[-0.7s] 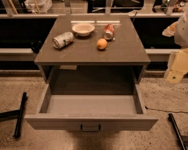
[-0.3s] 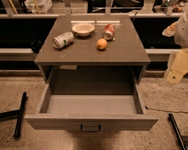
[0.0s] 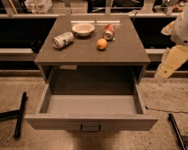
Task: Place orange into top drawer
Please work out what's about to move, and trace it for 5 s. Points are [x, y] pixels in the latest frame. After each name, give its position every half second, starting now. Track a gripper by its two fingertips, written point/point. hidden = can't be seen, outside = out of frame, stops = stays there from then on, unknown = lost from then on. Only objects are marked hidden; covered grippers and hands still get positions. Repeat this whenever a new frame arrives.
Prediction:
orange: [102, 44] [102, 44] [102, 44] [102, 44] [102, 44] [102, 44] [102, 44] [102, 44] [102, 44] [101, 44] [98, 43]
robot gripper: [159, 79]/[156, 73] [141, 66]/[139, 62] [131, 62]/[130, 58] [125, 61]/[124, 58] [119, 60]/[118, 57] [113, 57]/[112, 55] [107, 55]/[106, 53] [103, 52]/[101, 50] [100, 50]/[102, 45] [99, 47]/[103, 41] [96, 46]/[101, 40]

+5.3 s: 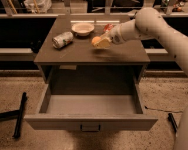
orange: [97, 42] [97, 42] [99, 49] [100, 60] [101, 72] [102, 84] [103, 89] [106, 90] [105, 88] [106, 87] [107, 86]
robot gripper: [95, 46]/[99, 39] [96, 46]/[99, 39] [98, 53]/[100, 45] [101, 65]/[101, 56] [102, 77]/[102, 68] [103, 88]/[102, 79] [104, 93]/[103, 85] [105, 94]/[105, 86] [104, 92]/[105, 85] [104, 92]/[105, 86] [104, 92]/[106, 88]

